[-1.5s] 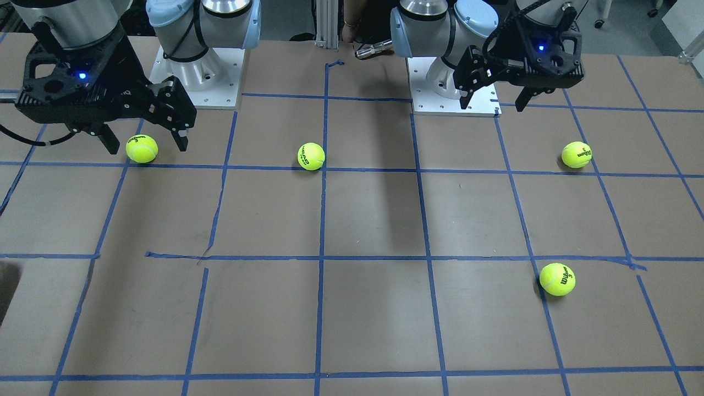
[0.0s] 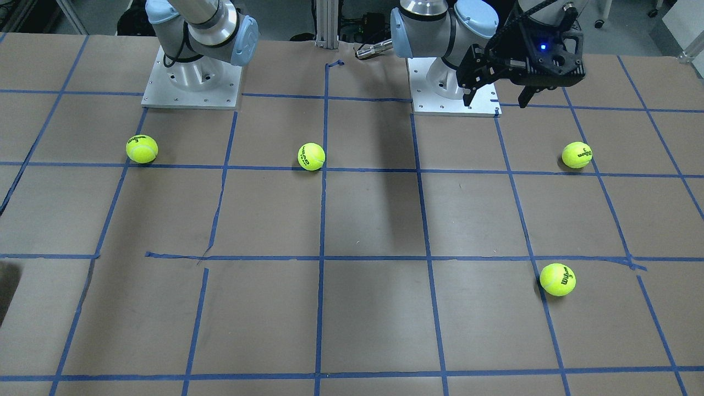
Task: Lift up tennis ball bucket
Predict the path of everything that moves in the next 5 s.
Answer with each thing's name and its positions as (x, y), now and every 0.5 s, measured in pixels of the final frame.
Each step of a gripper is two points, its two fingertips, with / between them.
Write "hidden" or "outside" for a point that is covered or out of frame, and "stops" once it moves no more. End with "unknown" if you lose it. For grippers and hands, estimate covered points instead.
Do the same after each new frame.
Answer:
clear tennis ball can with white and blue label: hidden hidden hidden hidden hidden hidden hidden (90, 284) (197, 269) (272, 261) (293, 266)
robot's left gripper: (518, 104)/(467, 103) (518, 105)/(467, 104) (516, 105)/(466, 104) (516, 105)/(466, 104) (516, 104)/(466, 103) (516, 104)/(466, 103) (517, 104)/(467, 103) (550, 106)/(500, 108) (589, 112)/(541, 116) (596, 112)/(549, 118) (596, 112)/(549, 118)
robot's right gripper: outside outside outside outside outside outside (27, 348)/outside (166, 300)/(126, 328) (258, 270)/(231, 307) (351, 243)/(346, 277) (368, 245)/(370, 275)

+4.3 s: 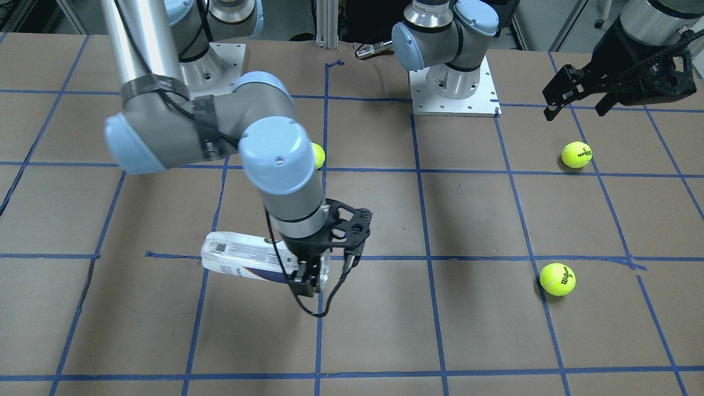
clear tennis ball can with white and blue label: (264, 260) (285, 264) (306, 268) (322, 271) (323, 268) stops
robot's left gripper: (595, 112)/(548, 117) (596, 112)/(549, 118) (597, 112)/(549, 118) (597, 112)/(549, 118) (591, 121)/(545, 125) (552, 158)/(511, 156) (490, 219)/(449, 212) (435, 254)/(397, 243) (394, 266)/(361, 255) (371, 263)/(343, 253) (365, 262)/(341, 256)
robot's right gripper: (326, 252)/(313, 288) (366, 241)/(366, 271) (370, 248)/(371, 278) (373, 246)/(368, 283) (360, 243)/(348, 284) (264, 200)/(225, 243) (211, 172)/(158, 210) (196, 137)/(138, 166) (188, 133)/(124, 144) stops

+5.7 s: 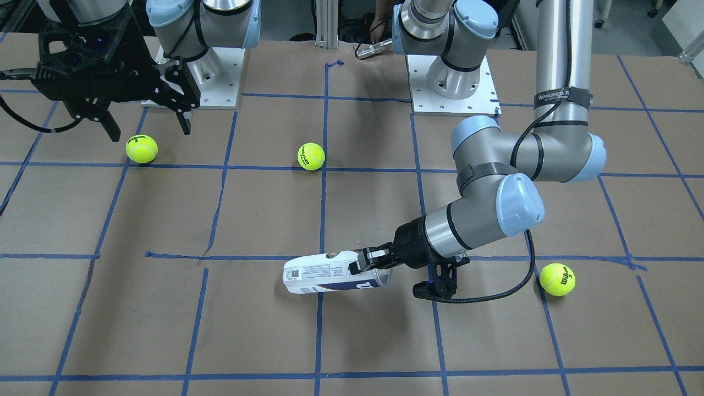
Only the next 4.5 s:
clear tennis ball can with white and blue label: (336, 273) (361, 280) (387, 287) (412, 294) (405, 290) stops
robot's left gripper: (354, 269)/(351, 269) (386, 280)/(384, 281) (427, 283)/(424, 284) (412, 296)/(408, 296) (398, 293)/(395, 293) (394, 288)/(383, 289) (404, 268)/(357, 272) (435, 224)/(379, 223) (518, 180)/(462, 177) (524, 144)/(471, 143)
robot's right gripper: (186, 132)/(122, 138) (183, 123)/(119, 124) (183, 122)/(122, 119) stops

